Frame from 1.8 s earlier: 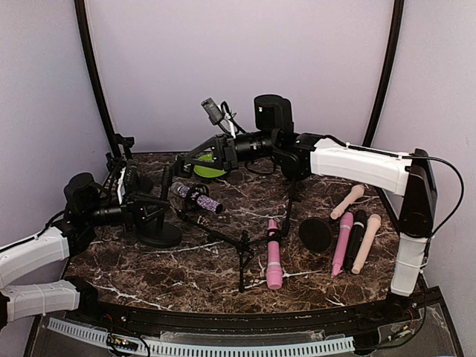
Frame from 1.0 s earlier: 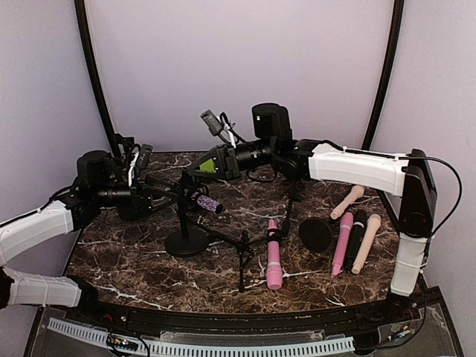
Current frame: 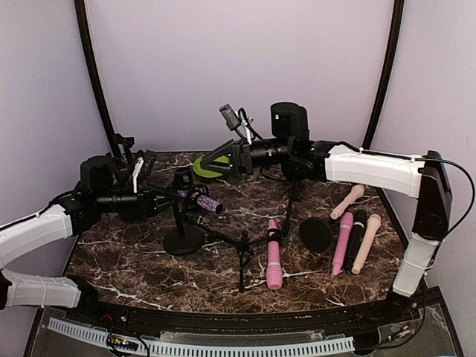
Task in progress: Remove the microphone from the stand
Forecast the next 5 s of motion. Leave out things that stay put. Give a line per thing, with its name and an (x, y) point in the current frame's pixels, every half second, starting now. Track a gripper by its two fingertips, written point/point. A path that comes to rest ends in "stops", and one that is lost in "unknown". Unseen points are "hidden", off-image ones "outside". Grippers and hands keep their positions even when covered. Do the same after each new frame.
black round-base microphone stand: (182, 216) (144, 218) (124, 220) (121, 218) stops
robot's left gripper: (176, 195)/(178, 198) (128, 201)/(134, 201) (110, 205)/(117, 204) (109, 202)/(116, 201) (104, 200)/(120, 198) (97, 185)/(118, 180) (112, 147)/(131, 143) (147, 151)/(159, 151) (155, 154)/(165, 155) (158, 160)/(167, 160) (159, 161)/(168, 160)
robot's right gripper: (203, 165)/(204, 161) (238, 143)/(243, 136) (246, 138)/(253, 133) (247, 139)/(253, 134) (247, 142)/(254, 138) (243, 142)/(256, 138) (220, 186)/(235, 178) (218, 224)/(232, 214) (217, 242)/(226, 233) (219, 244)/(222, 241) (223, 239)/(226, 236)

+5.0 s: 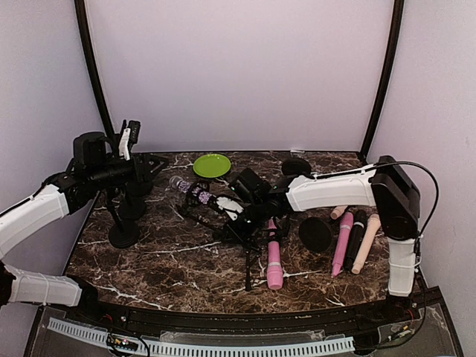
glittery purple microphone: (196, 193) (206, 128) (207, 109) (202, 109) (202, 106) (204, 121) (213, 145) (211, 147) (208, 149) (206, 158) (206, 159)
black tripod stand with shock mount: (224, 233) (222, 186) (216, 173) (212, 175) (208, 174) (196, 187) (191, 207) (190, 209) (190, 210) (190, 217) (190, 217)
robot's left gripper: (159, 161)/(168, 161) (154, 147)/(164, 144) (179, 149)/(186, 146) (191, 150)/(196, 147) (190, 145)/(191, 144) (187, 160)/(188, 160) (185, 183)/(186, 185) (185, 187)/(186, 189) (184, 189)/(185, 191) (173, 181)/(180, 191) (169, 199)/(177, 211)
robot's right gripper: (222, 240)/(226, 237) (217, 196)/(221, 193) (208, 180)/(212, 177) (202, 184)/(207, 181) (200, 183)/(204, 180) (204, 179)/(224, 167) (221, 176)/(243, 166) (221, 177)/(243, 167) (215, 187)/(236, 179) (213, 191)/(233, 183) (208, 195)/(228, 185)

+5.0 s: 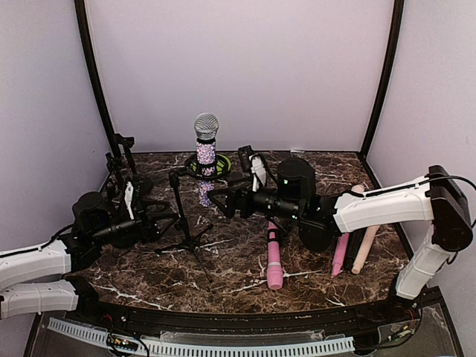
glittery purple microphone: (206, 159) (206, 159) (206, 159) (206, 159) (204, 158) (202, 155) (208, 160) (211, 163) (214, 166) stops
robot's left gripper: (169, 205)/(178, 216) (174, 222)/(184, 233) (176, 222)/(183, 229) (179, 224)/(182, 227) (179, 225)/(182, 227) (180, 226)/(183, 227) (182, 230)/(184, 232) (183, 231)/(186, 233) (182, 233)/(184, 234) (177, 220)/(184, 227) (180, 229)/(191, 243)
robot's right gripper: (208, 195)/(228, 185) (209, 193)/(229, 184) (210, 194)/(230, 185) (210, 194)/(230, 185) (216, 176)/(236, 166) (206, 153)/(227, 141) (196, 154)/(214, 142) (200, 154)/(209, 146) (202, 157)/(210, 149) stops

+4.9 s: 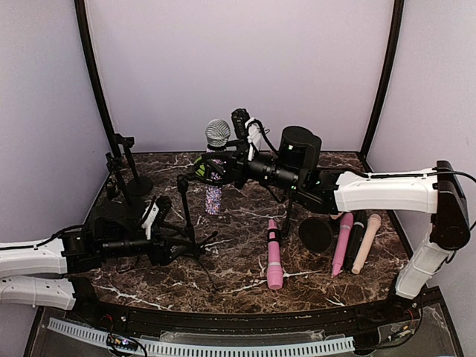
glittery purple microphone: (216, 167) (216, 167) (217, 167) (217, 167) (216, 168) (215, 169) (217, 168) (229, 156) (234, 154) stops
black tripod stand with shock mount: (196, 222) (196, 222) (196, 222) (196, 223) (195, 223) (194, 224) (196, 223) (209, 212) stops
robot's left gripper: (181, 229)/(191, 243) (187, 230)/(194, 238) (185, 230)/(190, 236) (188, 235)/(193, 240) (188, 236)/(192, 239) (186, 237)/(189, 239) (188, 235)/(190, 236) (202, 221)/(204, 222) (205, 218)/(207, 219) (198, 221)/(205, 224) (193, 218)/(201, 228)
robot's right gripper: (204, 156)/(213, 148) (205, 156)/(213, 148) (206, 156)/(215, 148) (206, 157)/(214, 149) (206, 158)/(214, 150) (204, 160)/(212, 152) (205, 158)/(214, 150) (217, 146)/(228, 140) (222, 144)/(233, 138) stops

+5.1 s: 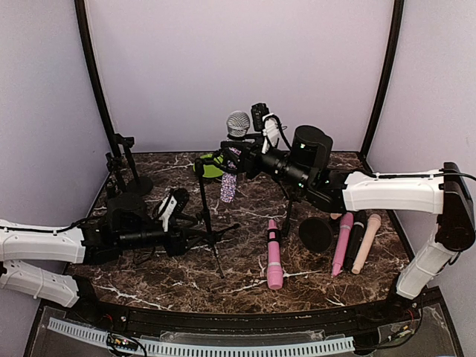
robot's left gripper: (196, 220)/(205, 232) (190, 214)/(200, 226) (195, 210)/(202, 219) (198, 211)/(202, 217) (197, 213)/(201, 217) (197, 217)/(199, 219) (198, 220)/(200, 222) (197, 223)/(201, 227) (185, 206)/(192, 217) (193, 217)/(201, 230) (196, 218)/(202, 227)
robot's right gripper: (222, 145)/(232, 140) (222, 145)/(232, 140) (222, 145)/(232, 140) (222, 145)/(232, 140) (221, 146)/(231, 140) (221, 147)/(231, 141) (219, 152)/(236, 141) (218, 154)/(239, 140) (227, 155)/(248, 140) (234, 157)/(257, 142) (235, 155)/(258, 141)

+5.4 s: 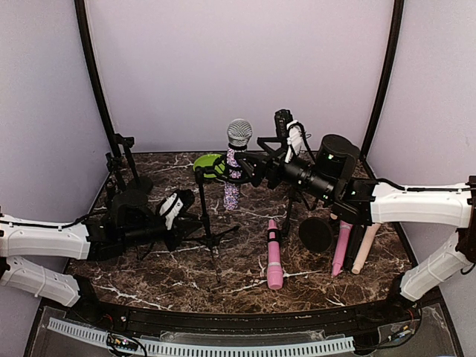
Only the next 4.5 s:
robot's left gripper: (198, 219)/(201, 224) (197, 221)/(201, 225) (197, 223)/(199, 225) (197, 224)/(199, 224) (185, 202)/(191, 210) (194, 214)/(202, 229) (197, 221)/(205, 236) (198, 222)/(202, 229) (196, 227)/(200, 233) (199, 229)/(202, 233)

